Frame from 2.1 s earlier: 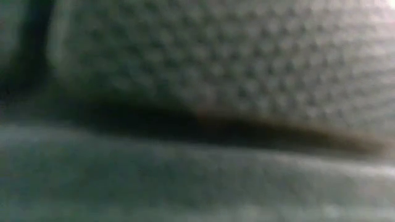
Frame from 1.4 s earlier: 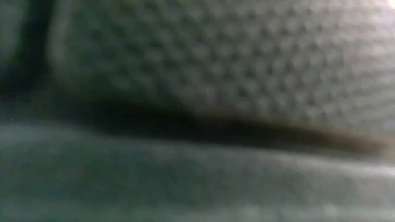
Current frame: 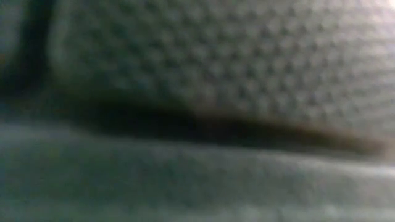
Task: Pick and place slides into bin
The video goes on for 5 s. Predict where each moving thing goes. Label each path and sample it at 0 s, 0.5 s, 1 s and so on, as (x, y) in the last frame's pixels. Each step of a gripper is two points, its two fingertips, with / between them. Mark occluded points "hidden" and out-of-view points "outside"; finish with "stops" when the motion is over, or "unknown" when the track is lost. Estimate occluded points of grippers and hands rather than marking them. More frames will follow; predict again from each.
dark green slide sandal: (173, 123) (173, 123) (167, 99) (145, 83) (138, 94) (138, 104) (144, 99) (142, 64) (132, 16) hidden hidden

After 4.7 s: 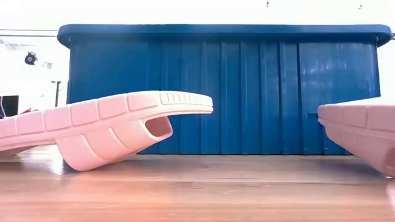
dark green slide sandal: hidden hidden (184, 15) (175, 40) hidden hidden hidden hidden hidden hidden hidden
black robot gripper: outside outside (172, 10)/(188, 2) (162, 41)/(178, 33) (157, 65)/(173, 59) (154, 83)/(170, 77) (149, 97)/(164, 92) (146, 103)/(160, 99) (143, 108)/(158, 104) stops

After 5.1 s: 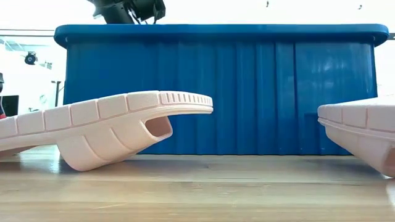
blue plastic bin: (220, 89) (214, 88) (206, 88) stops
black robot gripper: (142, 108)/(158, 104) (130, 110)/(160, 104) (127, 97)/(161, 92) (133, 87)/(166, 83) (149, 94)/(181, 92) (160, 103)/(192, 102) (162, 115)/(194, 114) (164, 123)/(196, 122) (164, 126)/(195, 125) (167, 130)/(190, 129) (171, 131)/(186, 130)

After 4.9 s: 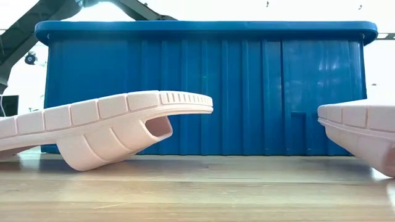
black robot gripper: (171, 132)/(186, 131) (173, 126)/(185, 125) (174, 125)/(186, 124) (174, 125)/(186, 124) (172, 123)/(195, 122) (175, 112)/(206, 110) (167, 113)/(198, 111) (158, 116)/(189, 113) (154, 119)/(185, 117) (151, 124)/(181, 123) (151, 124)/(180, 122)

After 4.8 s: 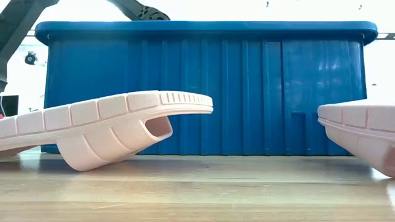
black robot gripper: (149, 126)/(179, 125) (153, 120)/(182, 118) (157, 114)/(185, 112) (154, 118)/(183, 116) (152, 121)/(180, 119) (148, 125)/(177, 123) (146, 128)/(173, 126) (146, 131)/(169, 129) (145, 132)/(164, 130) (142, 132)/(166, 131) (144, 125)/(174, 123)

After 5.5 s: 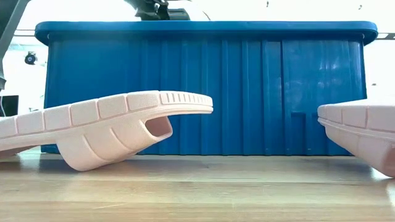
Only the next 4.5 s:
black robot gripper: (149, 101)/(180, 99) (141, 67)/(173, 64) outside outside outside outside outside outside outside outside

